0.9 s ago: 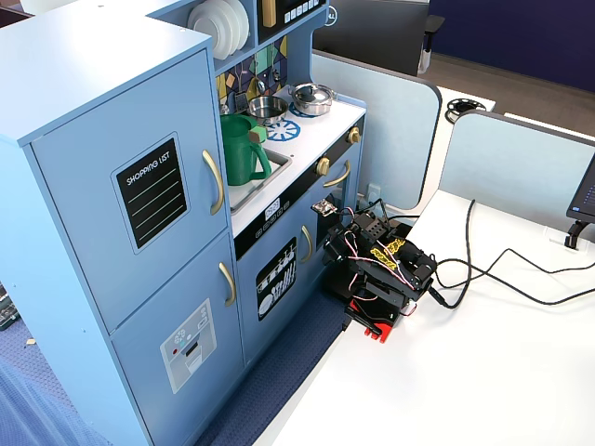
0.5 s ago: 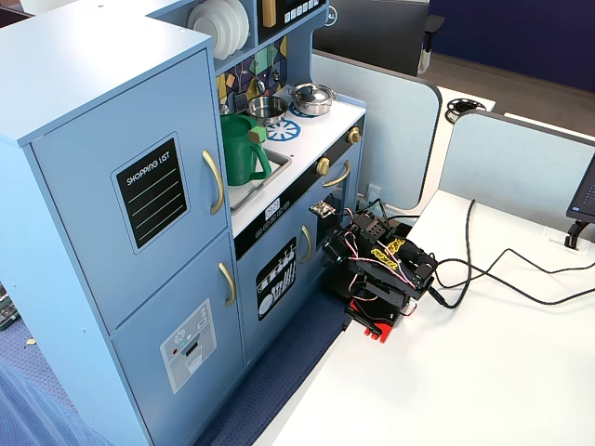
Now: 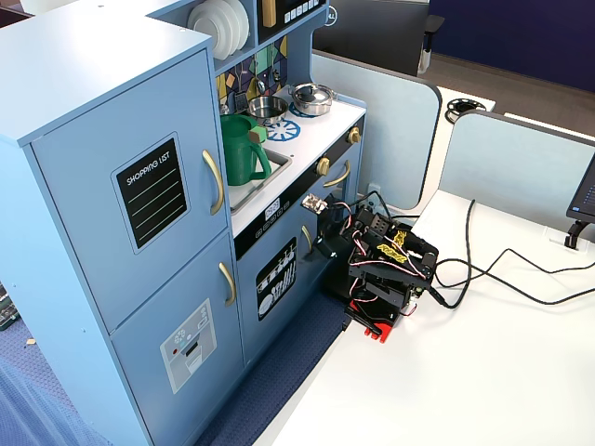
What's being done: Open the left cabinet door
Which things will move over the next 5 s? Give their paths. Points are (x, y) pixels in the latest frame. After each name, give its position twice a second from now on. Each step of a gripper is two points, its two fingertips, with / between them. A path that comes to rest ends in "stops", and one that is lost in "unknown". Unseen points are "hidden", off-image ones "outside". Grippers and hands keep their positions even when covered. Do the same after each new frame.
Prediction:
blue cabinet door with shopping list: (154, 192) (154, 192) (154, 192) (154, 192) (154, 192) (160, 196) (172, 204) (171, 204) (170, 204) (178, 211) (186, 233)
black robot gripper: (310, 257)/(311, 261) (266, 220)/(267, 224) (253, 190)/(251, 205) (238, 187)/(235, 204) (220, 190)/(218, 207) (213, 202)/(215, 224) (229, 215)/(235, 240) (236, 196)/(239, 218) (243, 177)/(243, 196) (248, 184)/(248, 204) (255, 212)/(258, 234)

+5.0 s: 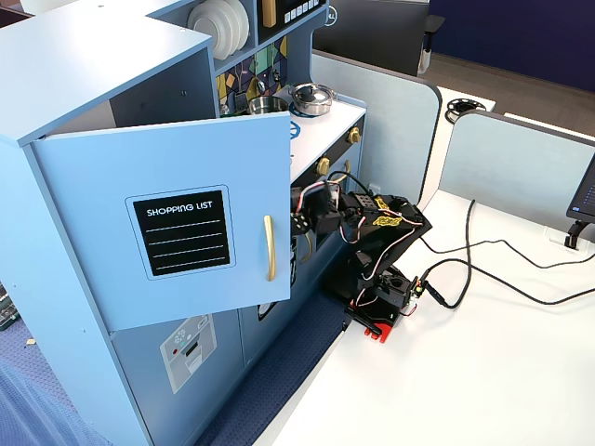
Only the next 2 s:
black robot gripper: (255, 212)/(258, 234) (286, 221)/(289, 226) (320, 264)/(322, 267) (319, 267)/(321, 270) (318, 270)/(320, 273)

